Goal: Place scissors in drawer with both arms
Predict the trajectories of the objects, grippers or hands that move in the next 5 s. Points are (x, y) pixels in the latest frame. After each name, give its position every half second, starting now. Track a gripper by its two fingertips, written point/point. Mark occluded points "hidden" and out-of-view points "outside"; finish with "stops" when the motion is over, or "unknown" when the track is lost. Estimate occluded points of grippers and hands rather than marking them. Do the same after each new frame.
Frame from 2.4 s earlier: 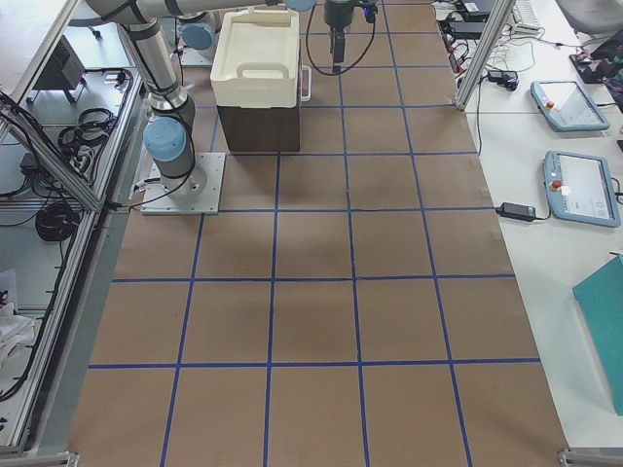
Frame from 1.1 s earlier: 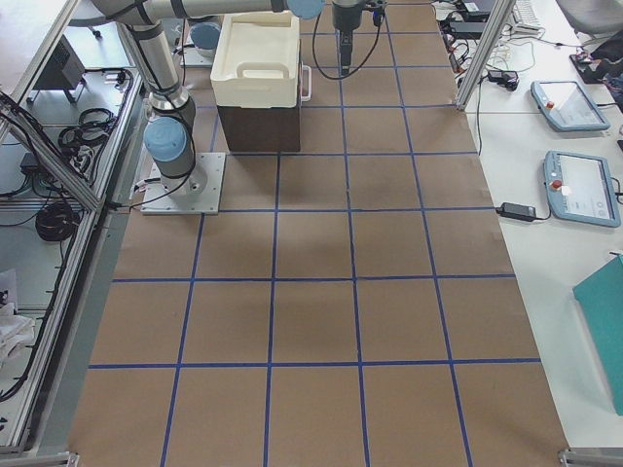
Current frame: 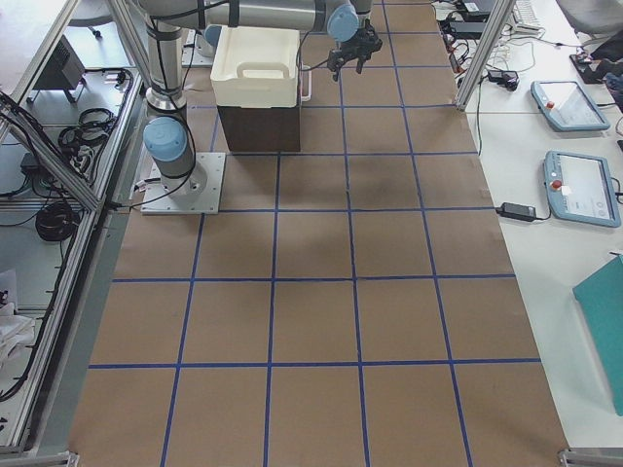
robot's left gripper: (361, 3)/(342, 3) (363, 6)/(345, 7) (365, 9)/(347, 10) (362, 14)/(344, 13) (360, 15)/(343, 14) (359, 18)/(342, 17) (358, 20)/(344, 19) (356, 19)/(349, 19) (357, 18)/(349, 18) (359, 15)/(352, 15) (364, 10)/(356, 10)
robot's right gripper: (358, 74)/(336, 80) (348, 79)/(326, 79) (341, 84)/(318, 80) (337, 86)/(315, 81) (334, 89)/(312, 82) (334, 90)/(312, 81) (331, 90)/(310, 81) (328, 92)/(307, 82) (327, 95)/(307, 84) stops

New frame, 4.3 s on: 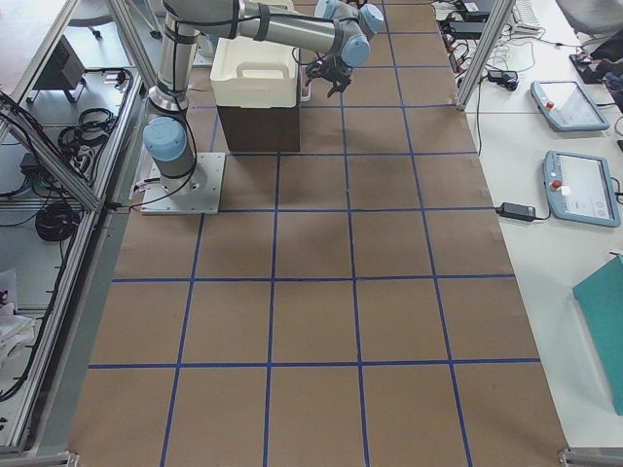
wooden drawer with white handle: (277, 90) (279, 90) (281, 90) (285, 90) (288, 90) (293, 90) (298, 90) (303, 90) (308, 90) (313, 90) (317, 91)
robot's right gripper: (327, 96)/(307, 85) (327, 98)/(307, 87) (330, 98)/(310, 88) (336, 96)/(315, 89) (340, 94)/(319, 88) (345, 93)/(324, 88) (351, 92)/(329, 88) (355, 92)/(334, 88) (361, 92)/(339, 89) (366, 91)/(344, 89) (370, 93)/(348, 92)

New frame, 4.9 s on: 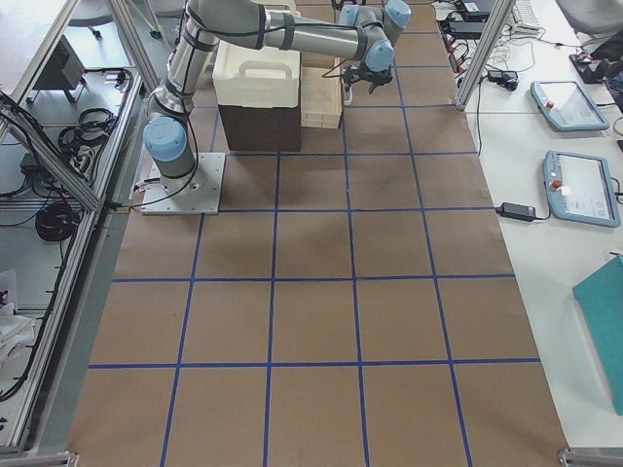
orange-handled scissors: (336, 3) (336, 5) (336, 8) (336, 9) hidden hidden hidden (324, 39) (323, 53) (322, 65) (321, 74)
robot's left gripper: (353, 19)/(344, 19) (352, 19)/(344, 19) (352, 20)/(343, 19) (352, 20)/(343, 19) (352, 20)/(343, 19) (350, 15)/(341, 15) (340, 25)/(331, 25) (329, 43)/(318, 44) (329, 57)/(319, 57) (328, 69)/(318, 69) (328, 76)/(318, 76)
robot's right gripper: (369, 93)/(347, 91) (374, 94)/(352, 92) (376, 95)/(355, 94) (377, 95)/(356, 93) (379, 81)/(356, 81) (383, 70)/(363, 78) (379, 69)/(367, 83) (371, 80)/(368, 96) (372, 85)/(369, 102) (366, 81)/(363, 99) (361, 76)/(359, 96)

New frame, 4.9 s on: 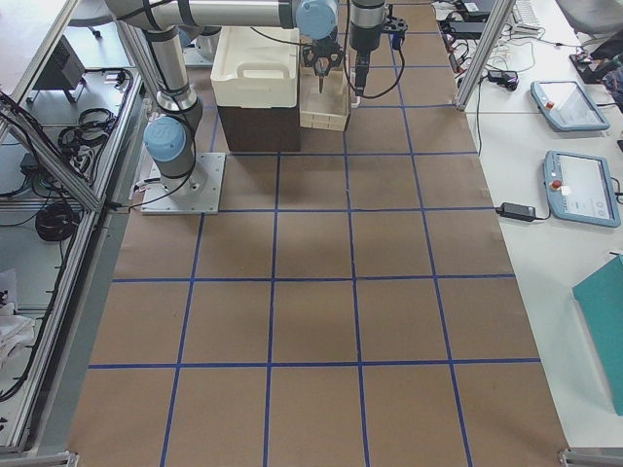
orange-handled scissors: (321, 73) (321, 77) (321, 81) (321, 85) (321, 87) stops
robot's left gripper: (328, 75)/(318, 75) (329, 78)/(319, 78) (329, 83)/(319, 83) (328, 86)/(318, 85) (327, 87)/(318, 86) (326, 89)/(317, 89) (327, 90)/(316, 89) (328, 89)/(316, 88) (341, 71)/(328, 72) (345, 38)/(332, 41) outside/(335, 7)
robot's right gripper: (362, 76)/(359, 96) (355, 74)/(357, 94) (352, 68)/(354, 89) (351, 66)/(351, 87) (347, 66)/(345, 85) stops

